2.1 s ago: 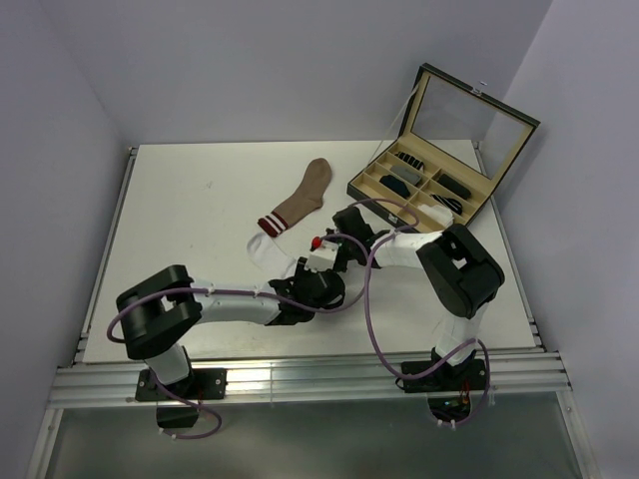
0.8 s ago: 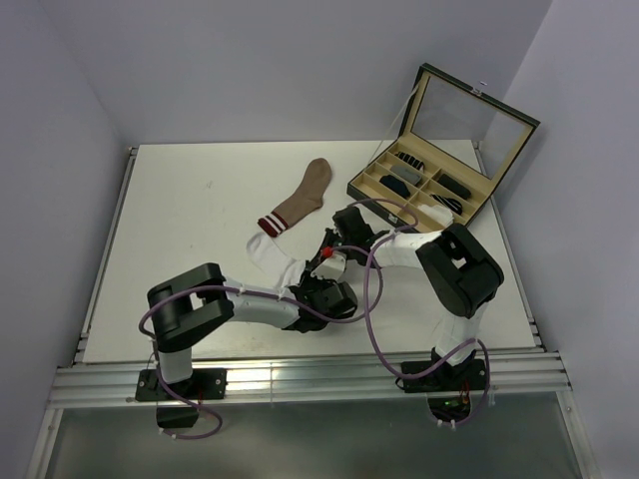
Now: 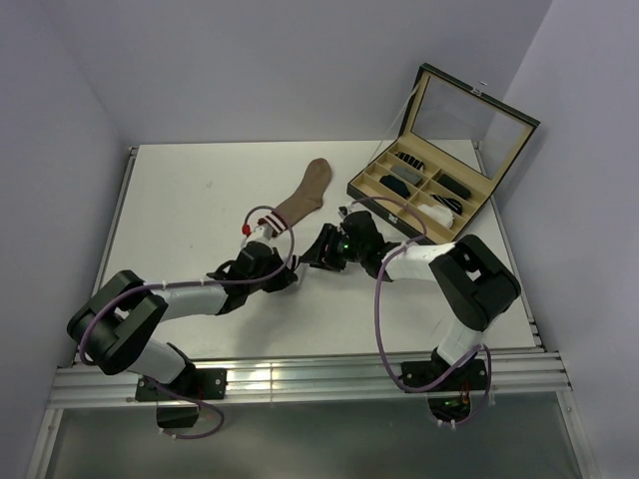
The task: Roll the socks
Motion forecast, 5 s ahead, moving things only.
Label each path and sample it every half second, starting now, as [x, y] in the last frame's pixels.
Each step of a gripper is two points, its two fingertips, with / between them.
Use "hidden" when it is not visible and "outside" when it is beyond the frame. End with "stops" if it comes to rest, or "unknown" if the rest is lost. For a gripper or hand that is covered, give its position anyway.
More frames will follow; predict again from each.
robot's left gripper: [295, 276]/[295, 276] [292, 278]/[292, 278] [293, 280]/[293, 280] [293, 281]/[293, 281] [294, 282]/[295, 280] [289, 276]/[302, 270] [294, 277]/[311, 278] [299, 280]/[306, 280] [303, 282]/[303, 282] [291, 279]/[291, 279] [291, 279]/[291, 279]
robot's right gripper: [301, 259]/[310, 263] [299, 262]/[309, 267] [296, 265]/[305, 270] [294, 267]/[300, 270] [298, 270]/[298, 270] [302, 267]/[302, 267] [304, 268]/[304, 268] [305, 269]/[305, 269] [303, 268]/[307, 269] [296, 257]/[309, 262] [293, 262]/[307, 268]

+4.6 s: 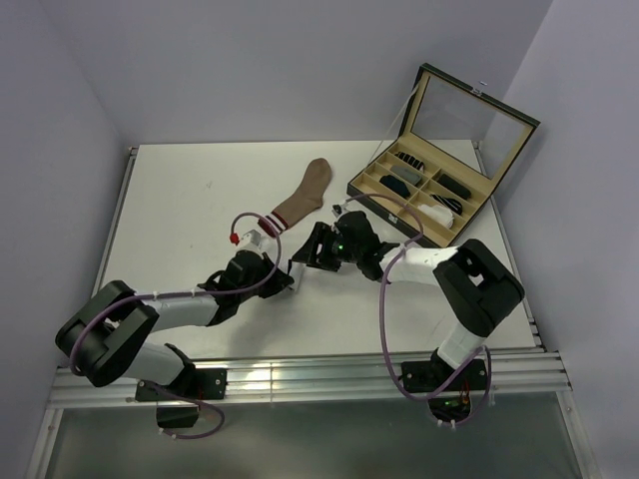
robot's left gripper: [292, 279]/[292, 279] [290, 279]/[290, 279] [289, 280]/[289, 280] [288, 281]/[288, 281] [289, 282]/[289, 281] [281, 279]/[292, 269] [291, 280]/[311, 281] [290, 276]/[308, 281] [292, 281]/[304, 285] [299, 283]/[299, 283] [297, 275]/[297, 275]
robot's right gripper: [294, 257]/[307, 262] [294, 265]/[307, 271] [291, 267]/[302, 272] [288, 266]/[299, 271] [292, 269]/[295, 271] [298, 267]/[301, 268] [299, 266]/[302, 268] [298, 267]/[302, 268] [298, 267]/[301, 268] [298, 267]/[301, 268] [297, 263]/[306, 266]

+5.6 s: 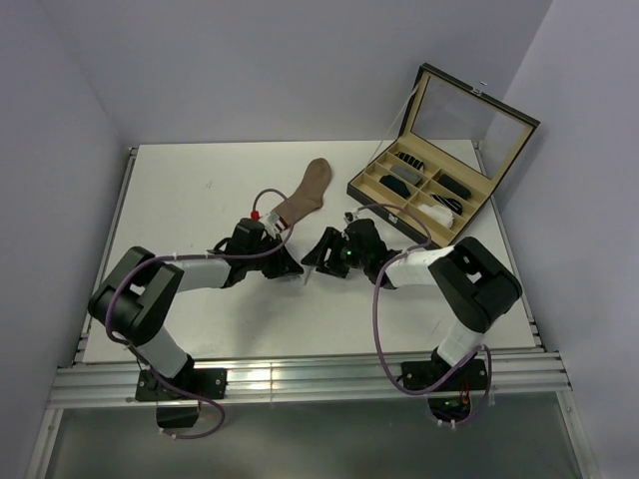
robot's left gripper: [301, 270]/[301, 270] [299, 269]/[299, 269] [299, 268]/[299, 268] [299, 269]/[300, 269] [282, 268]/[299, 262] [290, 270]/[315, 279] [295, 262]/[316, 274] [302, 265]/[320, 276] [302, 263]/[319, 274] [300, 262]/[316, 272] [299, 262]/[314, 272]
robot's right gripper: [303, 260]/[316, 267] [303, 255]/[316, 263] [299, 255]/[309, 262] stops

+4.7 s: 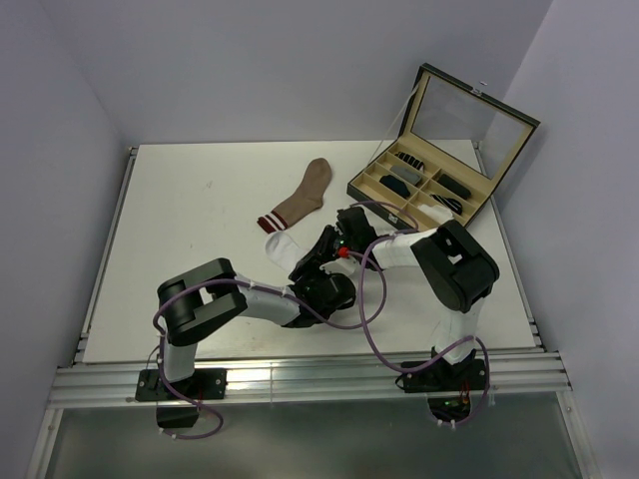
white sock: [291, 255] [291, 255] [292, 255] [295, 250] [298, 248] [300, 250] [303, 253] [304, 254] [305, 255] [307, 258] [310, 260]
robot's left gripper: [299, 262]/[315, 272] [299, 263]/[313, 272] [304, 267]/[309, 271] [307, 264]/[313, 267] [311, 260]/[316, 261] [309, 262]/[314, 264] [309, 264]/[314, 266] [312, 267]/[317, 269] [314, 267]/[319, 270] [317, 267]/[321, 270] [320, 268]/[324, 269]
robot's right gripper: [303, 263]/[305, 265] [302, 263]/[305, 265] [305, 263]/[308, 265] [309, 259]/[314, 262] [318, 253]/[328, 259] [324, 226]/[331, 228] [315, 230]/[323, 232] [306, 245]/[308, 245] stops

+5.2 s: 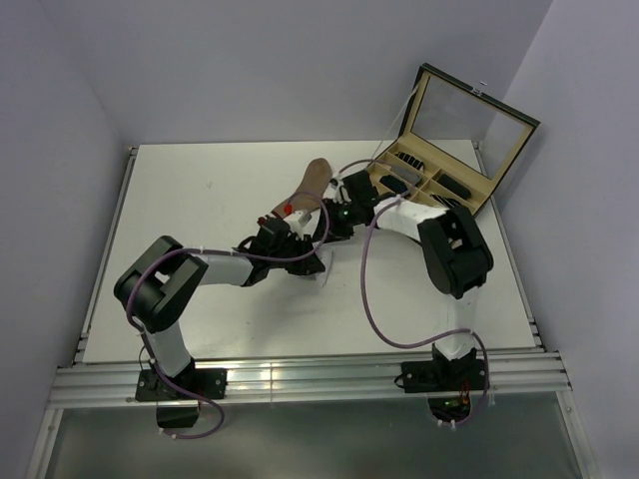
white sock: [310, 260] [310, 260] [310, 260] [311, 260] [312, 260] [313, 260] [313, 258] [313, 257] [313, 257] [316, 254] [319, 250]
robot's left gripper: [320, 268]/[324, 269] [318, 268]/[322, 268] [317, 268]/[321, 268] [318, 268]/[321, 268] [317, 268]/[321, 268] [301, 271]/[322, 276] [308, 266]/[331, 281] [313, 267]/[332, 283] [318, 269]/[324, 275] [321, 271]/[322, 272] [324, 264]/[325, 264]
robot's right gripper: [313, 240]/[322, 241] [344, 243]/[354, 249] [324, 257]/[334, 267] [317, 257]/[325, 266] [323, 262]/[323, 262] [325, 264]/[325, 264] [323, 264]/[324, 265] [323, 264]/[324, 265] [323, 264]/[323, 265] [321, 262]/[326, 266] [328, 248]/[340, 258]

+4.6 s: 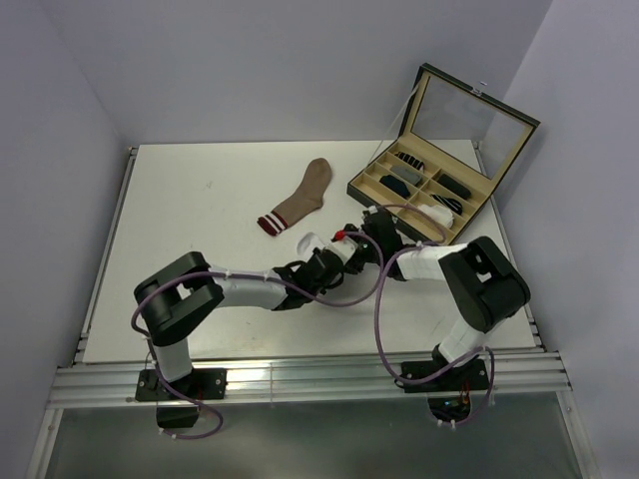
robot's left gripper: [322, 269]/[323, 269] [326, 264]/[327, 264] [326, 261]/[327, 261] [326, 260]/[326, 260] [323, 262]/[324, 262] [295, 272]/[313, 269] [303, 270]/[331, 281] [306, 264]/[329, 279] [307, 261]/[327, 275] [308, 265]/[319, 271] [310, 260]/[318, 264]
robot's right gripper: [320, 257]/[329, 264] [330, 251]/[342, 262] [332, 251]/[342, 264] [329, 245]/[337, 257] [328, 251]/[329, 251] [320, 258]/[320, 258] [318, 261]/[318, 261] [316, 262]/[316, 263] [313, 263]/[314, 264] [313, 264]/[314, 264] [313, 254]/[322, 261]

